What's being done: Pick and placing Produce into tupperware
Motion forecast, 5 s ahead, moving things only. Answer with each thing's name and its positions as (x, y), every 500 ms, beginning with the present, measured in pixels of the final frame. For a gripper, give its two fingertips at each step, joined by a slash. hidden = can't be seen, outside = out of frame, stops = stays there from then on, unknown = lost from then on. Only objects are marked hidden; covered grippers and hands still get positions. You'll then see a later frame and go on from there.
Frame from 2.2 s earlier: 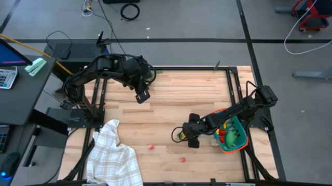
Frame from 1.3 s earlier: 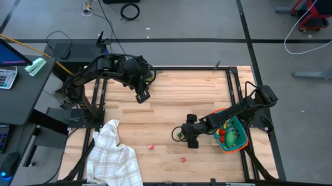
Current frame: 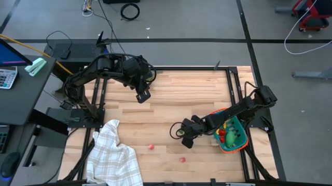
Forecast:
yellow toy pineapple: (183, 133) (195, 116) (215, 119) hidden hidden hidden (221, 126) stops
robot's left gripper: (149, 88)/(149, 89) (150, 88)/(150, 88) (150, 87)/(150, 88) (150, 87)/(150, 88) (150, 87)/(151, 88) (150, 87)/(150, 89) (143, 104)/(146, 110) (155, 141)/(158, 146) (149, 146)/(151, 151) (149, 145)/(151, 150) (151, 144)/(154, 150)
robot's right gripper: (182, 136)/(184, 131) (187, 119)/(191, 114) (213, 123)/(219, 120) (215, 128)/(221, 125) (215, 128)/(221, 124) (217, 127)/(224, 122) (214, 121)/(221, 116) (209, 109)/(215, 102) (207, 107)/(213, 100) stops

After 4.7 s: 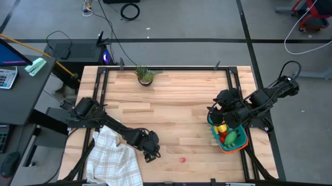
robot's left gripper: (149, 145)/(151, 150) (152, 144)/(154, 148) (158, 146)/(159, 147) (196, 116)/(197, 117) (222, 114)/(222, 115) (220, 123)/(220, 124) (217, 121)/(218, 125) (217, 121)/(218, 127) (202, 105)/(202, 113) (170, 81)/(170, 90) (168, 84)/(168, 92)
robot's right gripper: (207, 107)/(213, 100) (207, 107)/(213, 100) (207, 107)/(213, 100) (210, 88)/(217, 81) (222, 71)/(229, 64) (221, 73)/(229, 66) (221, 74)/(228, 66) (219, 83)/(224, 75) (216, 126)/(218, 116) (195, 158)/(195, 149) (187, 155)/(185, 148)

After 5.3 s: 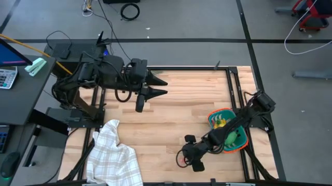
small pink-red toy fruit: (183, 160) (183, 160) (183, 160) (183, 160) (188, 142) (199, 121) hidden hidden (224, 138) stops
robot's left gripper: (167, 84)/(167, 92) (167, 84)/(167, 91) (167, 84)/(167, 91) (167, 84)/(167, 90) (167, 83)/(168, 89) (167, 83)/(168, 89) (167, 83)/(168, 89) (167, 83)/(168, 89) (124, 62)/(124, 65) (67, 65)/(66, 66) (85, 79)/(85, 80)
robot's right gripper: (186, 162)/(184, 154) (185, 162)/(183, 155) (183, 164)/(181, 158) (183, 163)/(182, 159) (179, 148)/(179, 147) (212, 116)/(212, 115) (225, 127)/(226, 126) (223, 130)/(226, 126) (228, 114)/(229, 108) (255, 72)/(254, 66) (236, 90)/(235, 84)

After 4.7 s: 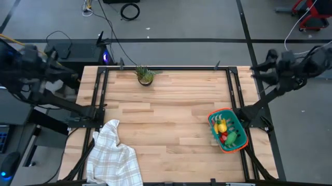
robot's left gripper: (76, 72)/(76, 72) (87, 81)/(87, 81) (107, 81)/(107, 81) (112, 86)/(112, 86) (123, 94)/(123, 94) (129, 101)/(129, 101) stops
robot's right gripper: (252, 74)/(250, 68) (229, 97)/(227, 91) (232, 99)/(230, 92) (226, 104)/(224, 98) (216, 111)/(214, 106) (208, 113)/(207, 108) stops

